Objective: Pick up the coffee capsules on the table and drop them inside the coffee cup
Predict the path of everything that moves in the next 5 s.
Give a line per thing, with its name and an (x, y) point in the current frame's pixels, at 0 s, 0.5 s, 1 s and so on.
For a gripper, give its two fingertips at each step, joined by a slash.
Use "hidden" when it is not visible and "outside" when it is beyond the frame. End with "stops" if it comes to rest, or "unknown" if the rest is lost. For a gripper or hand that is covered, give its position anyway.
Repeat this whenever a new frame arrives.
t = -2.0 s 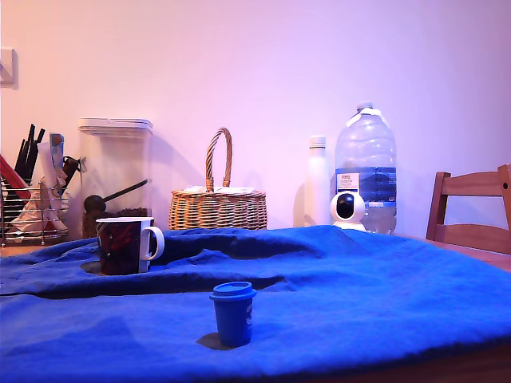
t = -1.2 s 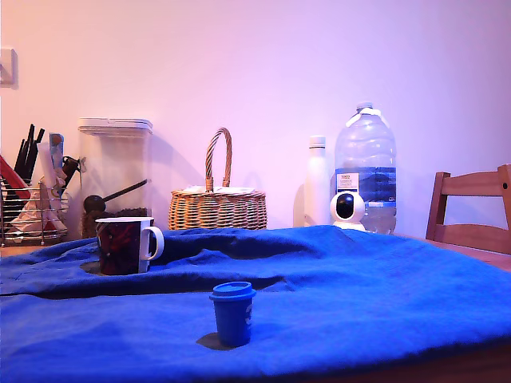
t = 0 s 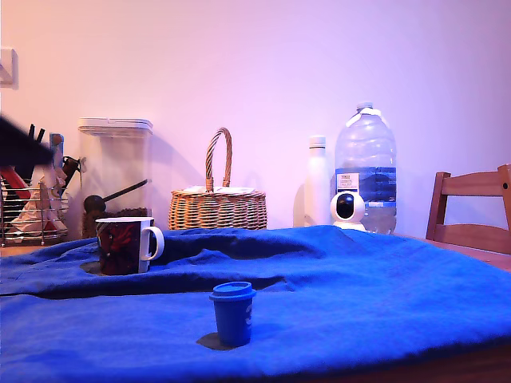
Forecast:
blue coffee capsule: (233, 314) (233, 314) (233, 314) (233, 314) (233, 314) (233, 314) (233, 314) (233, 314) (233, 314) (237, 302) (244, 284)
gripper: (40, 165)/(40, 164) (31, 180)/(40, 171) (19, 189)/(51, 162) (34, 217)/(66, 195) (69, 233)/(102, 219) (101, 241)/(136, 233) (123, 256)/(160, 252) (180, 277)/(221, 280) (224, 299)/(269, 304) (227, 316)/(271, 323) (234, 320)/(253, 323)

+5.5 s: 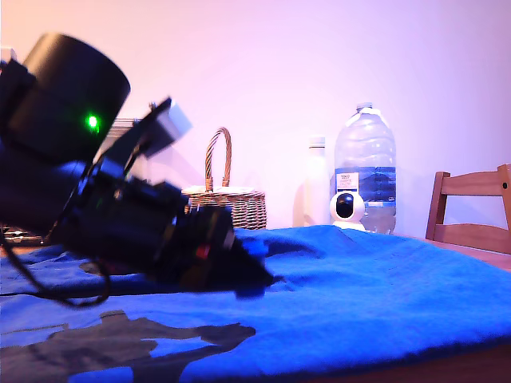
blue coffee capsule: (249, 269) (187, 176) (93, 166) (56, 168) (55, 169) (63, 163) (91, 165) (108, 177) (114, 192) (117, 206) hidden
gripper: (253, 282)/(271, 283) (200, 182)/(216, 178) (87, 177)/(103, 174) (53, 177)/(70, 174) (53, 179)/(70, 177) (60, 165)/(77, 162) (93, 178)/(108, 175) (109, 191)/(123, 188) (115, 208)/(129, 204) (116, 212)/(131, 208) (107, 219)/(134, 213)

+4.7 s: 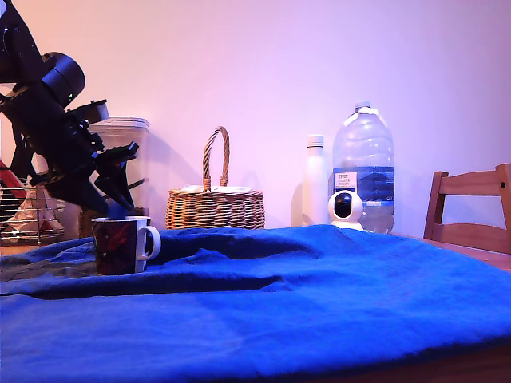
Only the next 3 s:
gripper: (110, 217)/(133, 211) (114, 218)/(130, 213) (122, 166)/(123, 166) (102, 112)/(102, 112) (70, 121)/(71, 121) (30, 155)/(30, 155) outside

